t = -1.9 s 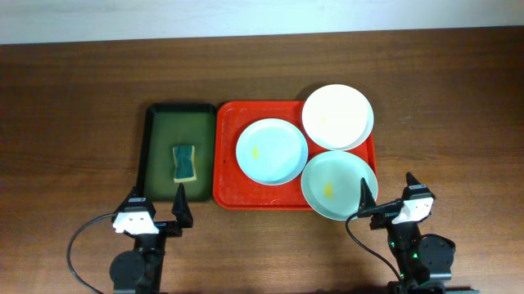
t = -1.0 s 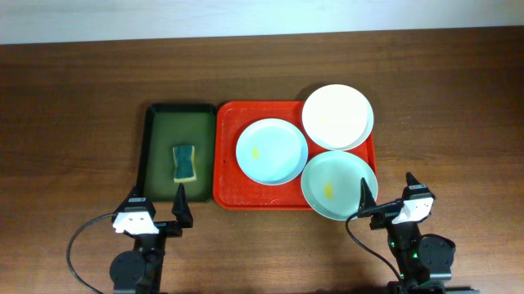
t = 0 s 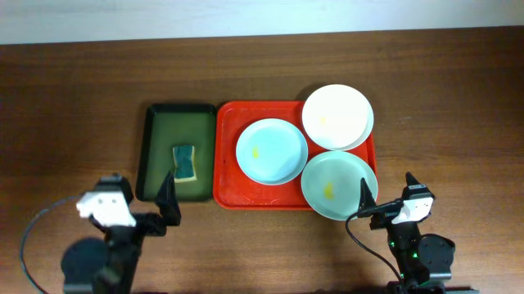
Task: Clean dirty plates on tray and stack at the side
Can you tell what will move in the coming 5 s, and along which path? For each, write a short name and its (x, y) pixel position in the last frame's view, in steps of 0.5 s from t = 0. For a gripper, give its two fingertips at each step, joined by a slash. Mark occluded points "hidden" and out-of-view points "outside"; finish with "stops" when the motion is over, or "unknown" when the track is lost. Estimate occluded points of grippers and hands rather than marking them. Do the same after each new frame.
green and yellow sponge: (184, 163) (184, 163) (184, 163) (184, 163) (184, 163) (184, 163) (184, 163) (184, 163) (185, 164) (174, 147) (168, 145)
robot's left gripper: (119, 173)/(170, 171) (158, 150)/(181, 147) (167, 160)/(184, 157) (163, 162)/(181, 159) (166, 157)/(183, 154) (174, 151)/(174, 151) (174, 155)/(184, 154) (180, 162)/(191, 161) (185, 165)/(185, 165) (170, 142)/(170, 142) (165, 144)/(165, 144)

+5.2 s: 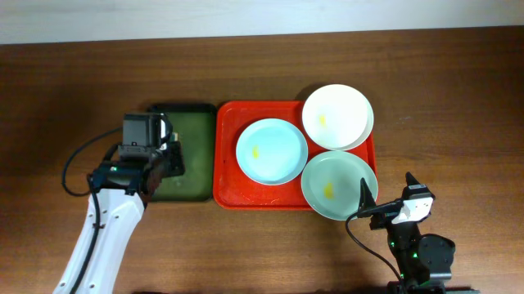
green and yellow sponge: (169, 151) (175, 158) (176, 157) (174, 149) (181, 142) (187, 138) (214, 136) (240, 134) stops
light blue plate: (272, 151) (272, 151) (272, 151) (272, 151) (272, 151) (272, 151) (272, 151) (272, 151) (270, 151) (255, 152) (254, 152)
robot's left gripper: (167, 153)/(167, 153) (174, 163)/(174, 163) (174, 155)/(174, 155) (173, 149)/(173, 149) (180, 144)/(180, 144) (186, 139)/(186, 139) (238, 129)/(238, 129) (241, 131)/(241, 131) stops
robot's right gripper: (364, 179)/(406, 173) (364, 179)/(406, 173) (364, 179)/(406, 173) (364, 179)/(406, 173) (369, 173)/(412, 169) (374, 126)/(416, 137) (311, 137)/(330, 138) (303, 145)/(313, 145) (306, 153)/(306, 153) (289, 155)/(296, 157) (290, 157)/(290, 157)

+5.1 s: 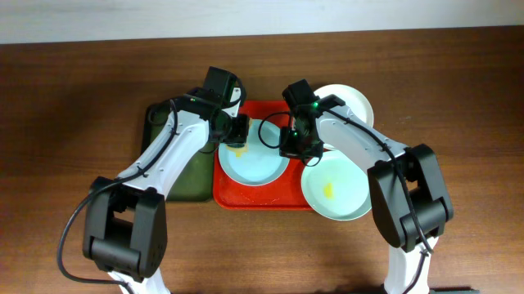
green and yellow sponge: (238, 134) (236, 135) (233, 137) (233, 149) (246, 152) (239, 149) (244, 147) (244, 146) (248, 149) (252, 152) (243, 150)
robot's left gripper: (240, 132)/(240, 132) (239, 132)/(239, 132) (234, 134)/(234, 134) (235, 148)/(235, 148) (249, 151)/(249, 151) (241, 146)/(241, 146) (260, 151)/(260, 151) (241, 138)/(241, 138) (259, 149)/(259, 149) (244, 141)/(244, 141) (244, 146)/(244, 146)

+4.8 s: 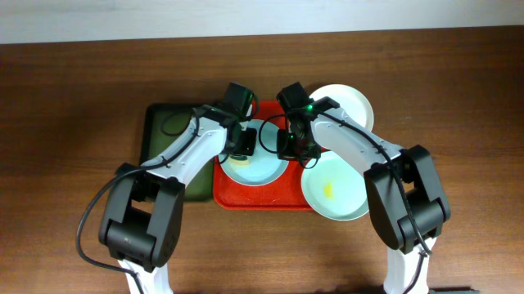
green and yellow sponge: (242, 149) (246, 151) (237, 155) (193, 149) (181, 160) stops
light blue plate: (254, 152) (254, 152) (255, 152) (257, 152) (258, 152) (260, 153) (261, 154) (256, 150) (233, 122) (201, 103) (184, 56)
robot's left gripper: (243, 146)/(243, 146) (250, 148)/(250, 148) (242, 146)/(242, 146) (171, 143)/(171, 143) (171, 157)/(189, 155) (107, 143)/(144, 124) stops
robot's right gripper: (289, 158)/(290, 158) (289, 158)/(290, 158) (291, 157)/(291, 157) (293, 155)/(294, 155) (294, 156)/(294, 156) (293, 156)/(298, 157) (295, 160)/(297, 160) (296, 159)/(296, 159) (265, 126)/(265, 126) (240, 102)/(240, 102) (218, 54)/(218, 54)

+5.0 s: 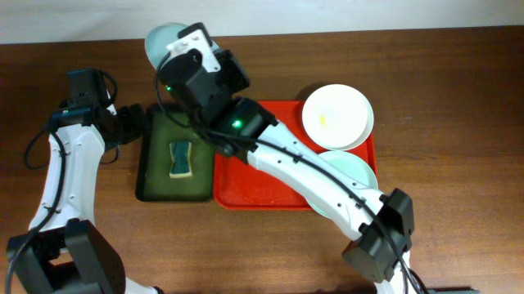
light blue plate: (184, 56) (177, 68) (191, 89) (234, 88) (307, 97) (385, 121) (413, 140) stops
light green plate: (339, 185) (339, 185) (339, 185) (339, 185) (339, 185) (339, 185) (339, 185) (339, 185) (339, 185) (339, 185) (310, 181)
robot's right gripper: (218, 54)/(218, 54) (203, 56)/(203, 55) (211, 64)/(212, 64) (252, 100)/(252, 100) (395, 93)/(395, 93) (461, 133)/(461, 133) (439, 146)/(461, 162) (375, 178)/(411, 197) (370, 204)/(378, 207) (370, 198)/(378, 200) (338, 194)/(338, 194)

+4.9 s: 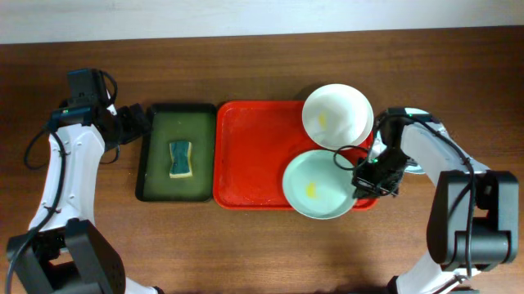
light green plate: (321, 184) (268, 169) stops
robot's left gripper: (107, 144)/(144, 124) (107, 144)/(144, 124) (107, 144)/(144, 124) (107, 144)/(144, 124) (107, 144)/(144, 124) (107, 144)/(144, 124) (107, 144)/(144, 124) (107, 144)/(144, 124) (172, 169)/(179, 166) (173, 160)/(186, 156) (170, 157)/(181, 154)
robot's right gripper: (357, 197)/(357, 197) (296, 184)/(301, 187) (312, 149)/(323, 150) (315, 156)/(323, 156) (310, 166)/(320, 165) (309, 163)/(317, 163) (304, 166)/(308, 166) stops

